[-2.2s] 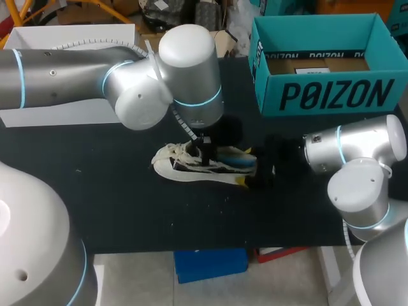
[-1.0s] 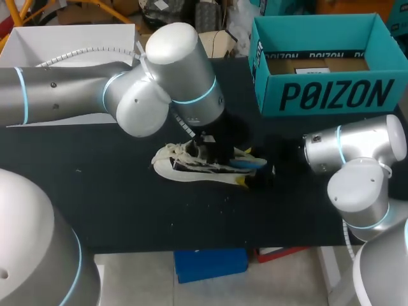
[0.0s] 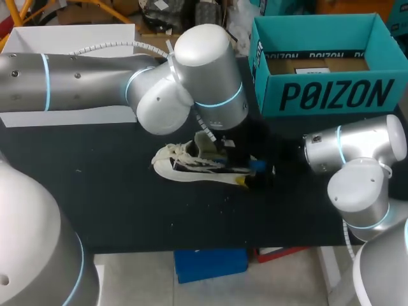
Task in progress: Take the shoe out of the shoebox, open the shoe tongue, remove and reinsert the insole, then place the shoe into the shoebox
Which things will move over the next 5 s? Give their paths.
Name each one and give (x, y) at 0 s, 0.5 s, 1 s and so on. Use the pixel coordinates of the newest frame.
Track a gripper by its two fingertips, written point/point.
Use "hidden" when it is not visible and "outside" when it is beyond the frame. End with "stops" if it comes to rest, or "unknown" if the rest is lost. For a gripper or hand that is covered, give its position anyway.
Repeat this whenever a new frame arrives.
blue and white insole: (225, 163) (240, 161) (255, 158) (255, 154) (253, 144) (253, 124) (258, 111) (257, 104) stops
robot's left gripper: (248, 167)/(247, 169) (252, 176)/(252, 178) (277, 155)/(277, 157) (269, 148)/(268, 150) (267, 125)/(266, 127) (253, 90)/(253, 91) (255, 71)/(255, 72) (251, 62)/(250, 63) stops
robot's right gripper: (235, 180)/(240, 160) (235, 180)/(240, 160) (235, 180)/(240, 160) (235, 180)/(240, 160) (235, 180)/(240, 160) (235, 180)/(240, 160) (235, 180)/(240, 160) (235, 180)/(240, 160) (240, 181)/(245, 156) (250, 168)/(253, 142) (245, 166)/(246, 140)

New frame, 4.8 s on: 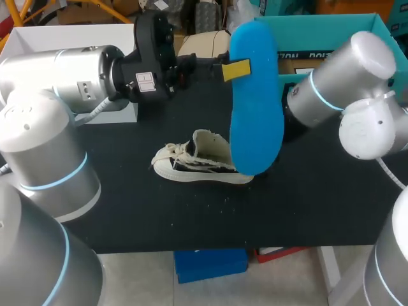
robot's right gripper: (248, 165)/(250, 139) (239, 167)/(239, 142) (233, 169)/(234, 143) (229, 173)/(230, 148) (226, 170)/(229, 145) (233, 173)/(237, 148) (237, 179)/(242, 154) (242, 184)/(247, 159) (246, 184)/(251, 159) (249, 179)/(254, 155) (244, 167)/(245, 140)

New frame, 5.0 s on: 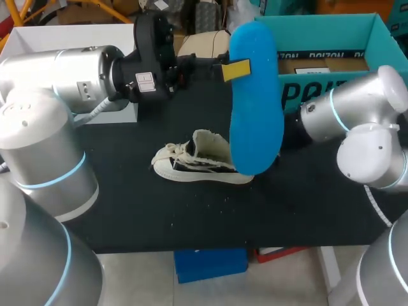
black and white canvas shoe: (205, 161) (205, 161) (205, 161) (205, 161) (205, 161) (204, 155) (201, 131) (207, 127) (216, 119) (217, 107) (218, 110)
robot's right gripper: (244, 167)/(245, 140) (232, 152)/(231, 139) (222, 148)/(220, 136) (215, 153)/(214, 142) (212, 160)/(212, 152) (207, 146)/(207, 146) (209, 123)/(209, 122) (211, 121)/(211, 121) (223, 112)/(223, 111) (228, 99)/(228, 98) (223, 103)/(224, 103)

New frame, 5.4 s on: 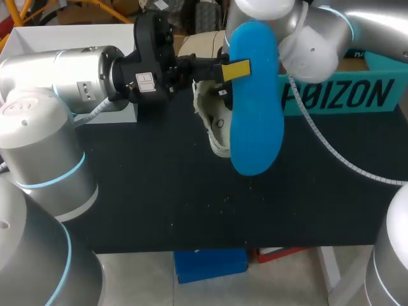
black and white canvas shoe: (218, 113) (215, 119) (217, 125) (216, 129) (215, 133) stops
robot's right gripper: (230, 107)/(231, 107) (225, 115)/(225, 115) (226, 123)/(226, 122) (225, 130)/(226, 130) (213, 113)/(235, 109) (219, 110)/(247, 109) (226, 102)/(251, 107) (226, 89)/(248, 102) (221, 90)/(238, 110) (220, 88)/(232, 109) (221, 88)/(230, 107)

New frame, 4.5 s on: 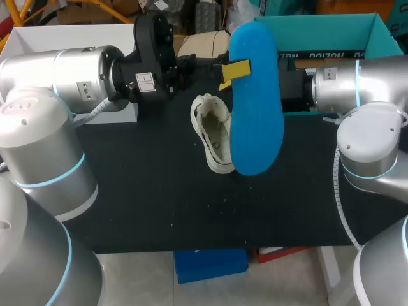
blue and white insole: (257, 101) (257, 101) (255, 98) (254, 95) (252, 92) (236, 126) (220, 160) (207, 188) (208, 195) (207, 195) (199, 178)
robot's left gripper: (249, 64)/(248, 65) (249, 64)/(248, 65) (252, 64)/(252, 66) (255, 78)/(255, 81) (258, 91)/(257, 95) (234, 135)/(233, 138) (219, 181)/(218, 183) (205, 213)/(205, 214) (204, 217)/(204, 219) (211, 228)/(211, 229) (193, 208)/(193, 209)

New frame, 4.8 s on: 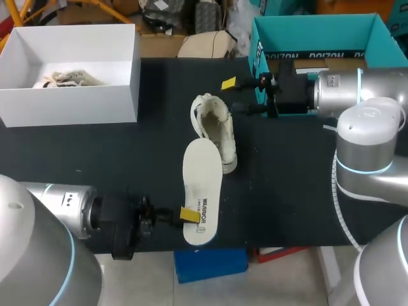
blue and white insole: (202, 191) (193, 159) (193, 131) (200, 116) (203, 113) stops
robot's left gripper: (200, 220)/(200, 221) (188, 187)/(187, 188) (191, 156)/(191, 157) (196, 138)/(196, 139) (200, 137)/(200, 138) (200, 137)/(199, 138) (200, 137)/(199, 138) (200, 137)/(199, 138) (200, 137)/(199, 138) (200, 137)/(199, 138) (172, 136)/(165, 147)
robot's right gripper: (222, 87)/(230, 106) (222, 87)/(230, 106) (222, 87)/(230, 106) (222, 87)/(230, 106) (222, 87)/(230, 106) (227, 91)/(233, 112) (219, 95)/(222, 117) (212, 100)/(214, 113) (206, 99)/(209, 109) (207, 104)/(207, 105) (207, 104)/(207, 105)

